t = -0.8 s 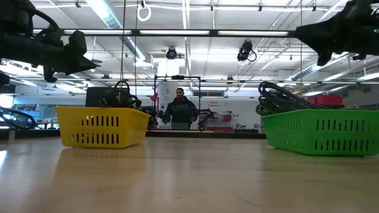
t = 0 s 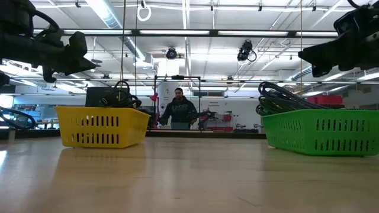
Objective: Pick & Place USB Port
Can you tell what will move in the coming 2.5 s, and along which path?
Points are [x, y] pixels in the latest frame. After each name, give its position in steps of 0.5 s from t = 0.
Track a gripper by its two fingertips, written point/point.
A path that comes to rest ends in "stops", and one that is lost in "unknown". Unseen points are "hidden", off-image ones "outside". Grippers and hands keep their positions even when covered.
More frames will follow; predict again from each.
robot's left gripper: [95, 67]/[96, 66] [106, 61]/[105, 61] [98, 55]/[98, 54] [97, 46]/[96, 45] stops

